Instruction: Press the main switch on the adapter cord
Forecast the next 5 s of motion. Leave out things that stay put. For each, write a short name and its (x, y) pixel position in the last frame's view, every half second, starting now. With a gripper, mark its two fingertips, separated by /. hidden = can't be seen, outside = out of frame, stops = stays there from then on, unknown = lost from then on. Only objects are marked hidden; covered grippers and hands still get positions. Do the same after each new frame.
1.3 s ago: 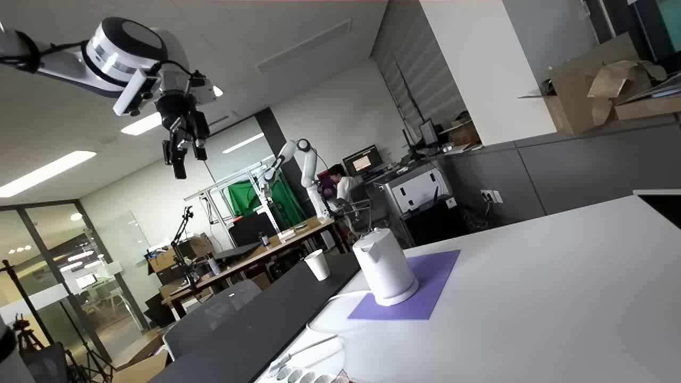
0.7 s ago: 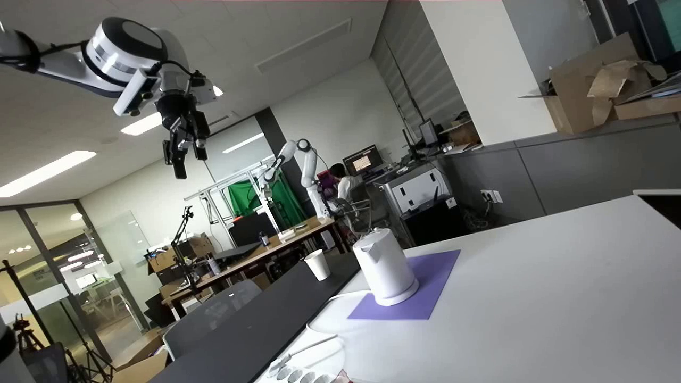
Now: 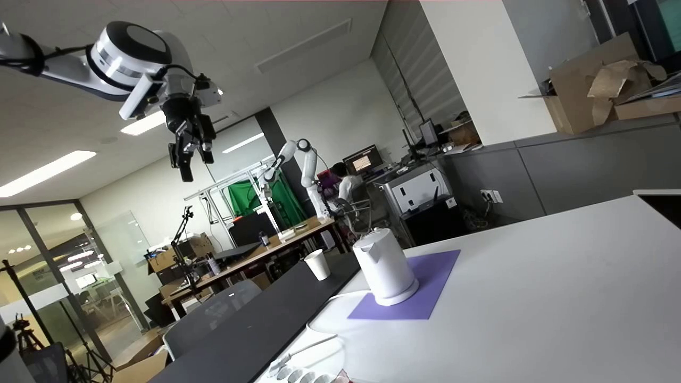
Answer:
gripper: (209, 163)/(190, 180) (244, 194)/(227, 207) (256, 227)/(249, 231) (259, 262)/(258, 262) (255, 286)/(255, 286) (255, 286)/(255, 286) (283, 298)/(282, 298) (320, 315)/(320, 315) (326, 354)/(326, 354) outside outside

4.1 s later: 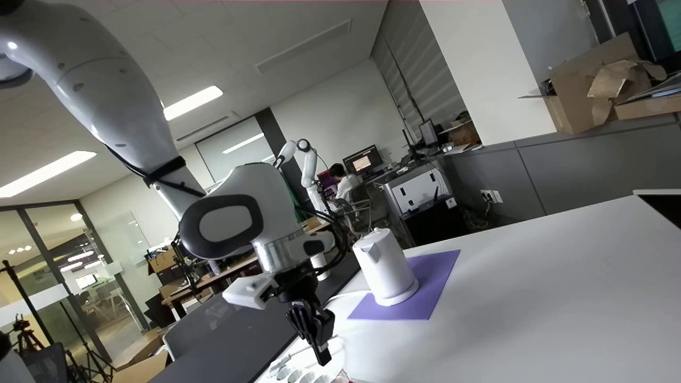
gripper: (327, 360)/(326, 359) outside outside outside outside outside outside outside outside outside (351, 378)/(350, 378)

